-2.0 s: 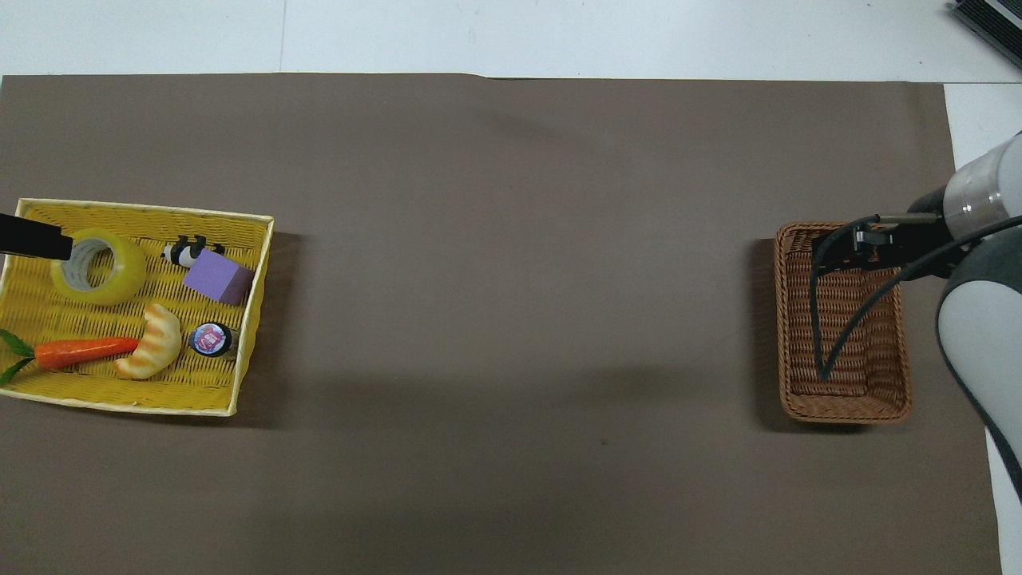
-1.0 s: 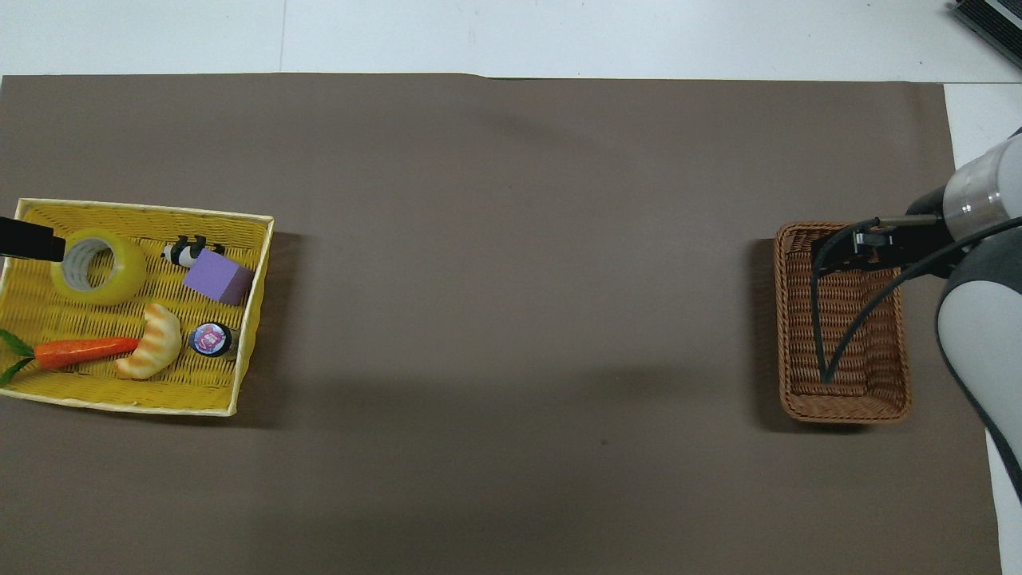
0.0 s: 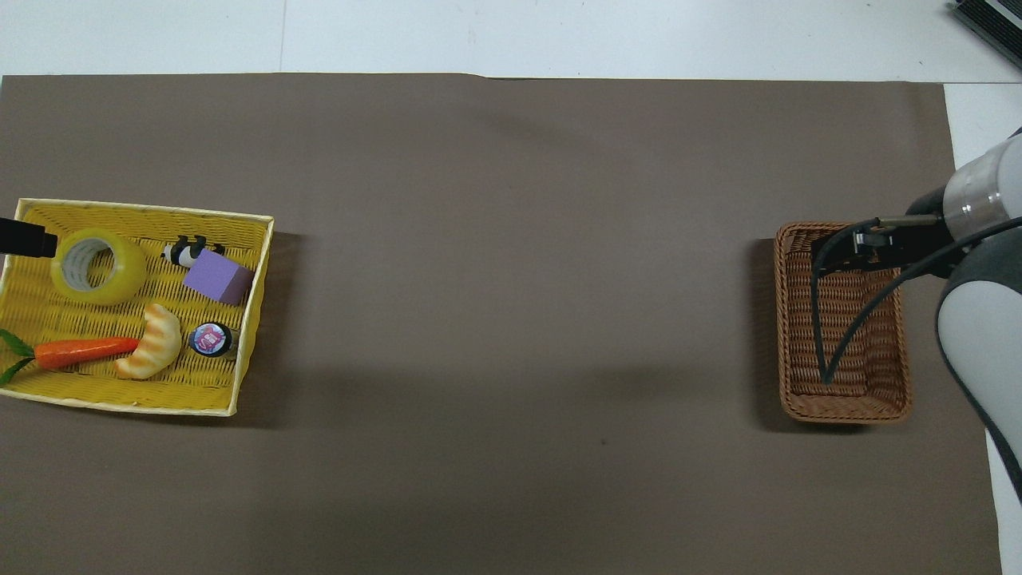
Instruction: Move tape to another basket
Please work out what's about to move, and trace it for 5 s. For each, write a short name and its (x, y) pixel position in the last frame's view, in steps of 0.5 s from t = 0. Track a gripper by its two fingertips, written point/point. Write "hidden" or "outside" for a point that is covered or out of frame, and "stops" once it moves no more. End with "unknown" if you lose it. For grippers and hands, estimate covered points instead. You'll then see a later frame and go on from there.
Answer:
yellow tape roll: (99, 267) (99, 267) (99, 267) (99, 267) (99, 267) (99, 267) (98, 261) (94, 237) (206, 217) (330, 232) (392, 266)
robot's left gripper: (44, 244)/outside (37, 247)/outside (58, 246)/outside (58, 233)/outside (63, 229)/(1, 218) (95, 259)/(40, 250) (82, 263)/(64, 260) (53, 236)/(39, 233) (168, 209)/(154, 206) (306, 222)/(292, 221) (365, 263)/(351, 262)
robot's right gripper: (902, 269)/(818, 267) (902, 269)/(818, 267) (902, 269)/(818, 267) (902, 269)/(818, 267) (901, 277)/(818, 276) (848, 306)/(774, 303) (816, 321)/(749, 326) (695, 340)/(637, 351) (570, 347)/(522, 346) (488, 336)/(441, 326) (479, 311)/(436, 297)

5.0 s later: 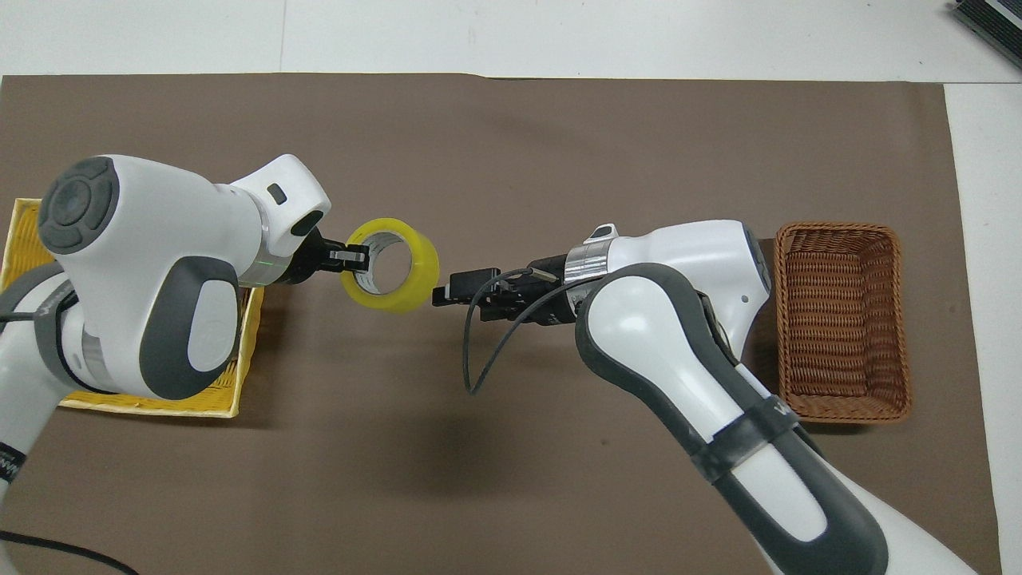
yellow tape roll: (391, 265) (420, 301) (417, 299) (419, 299) (421, 300) (429, 308) (463, 302) (538, 282) (637, 271) (746, 273) (810, 286)
robot's left gripper: (364, 262)/(351, 261) (393, 296)/(379, 295) (392, 295)/(378, 294) (394, 294)/(381, 293) (396, 296)/(382, 295) (396, 281)/(345, 281) (296, 224)/(227, 223) (120, 200)/(30, 193) (76, 231)/outside stops
robot's right gripper: (480, 312)/(436, 297) (450, 308)/(406, 290) (446, 302)/(416, 289) (431, 301)/(420, 296) (426, 300)/(426, 300) (433, 310)/(433, 310) (448, 304)/(448, 304) (530, 280)/(530, 280) (641, 272)/(641, 272) (753, 275)/(753, 275) (807, 289)/(807, 289)

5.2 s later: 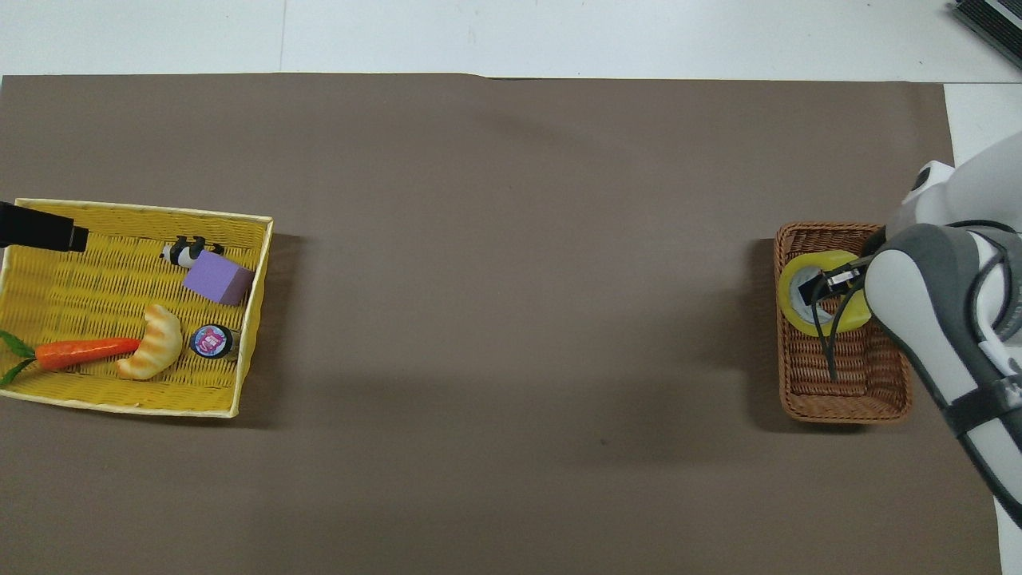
yellow tape roll: (826, 292) (834, 305) (838, 307) (855, 303) stops
robot's right gripper: (833, 294)/(833, 294) (843, 301)/(823, 306) (874, 290)/(819, 305) (888, 263)/(830, 285) (895, 243)/(833, 263) (909, 229)/(842, 245) (882, 237)/(806, 244) (930, 249)/(845, 250) (928, 254)/(844, 255) (939, 254)/(852, 254) (921, 255)/(837, 255)

